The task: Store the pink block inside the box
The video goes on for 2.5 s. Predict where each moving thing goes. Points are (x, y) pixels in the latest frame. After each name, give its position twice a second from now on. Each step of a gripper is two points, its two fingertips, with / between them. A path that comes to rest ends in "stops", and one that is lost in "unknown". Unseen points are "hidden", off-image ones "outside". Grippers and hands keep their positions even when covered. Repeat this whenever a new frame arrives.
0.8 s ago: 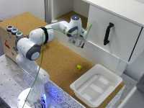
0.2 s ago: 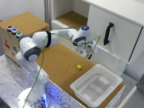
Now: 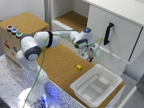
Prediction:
pink block: (90, 56) (97, 65) (103, 73) (107, 78) (104, 79) (99, 81)
gripper: (92, 56)/(90, 54) (100, 65)/(97, 64) (105, 75)/(102, 73) (105, 79)/(102, 78) (104, 78)/(100, 76) (107, 77)/(100, 73)

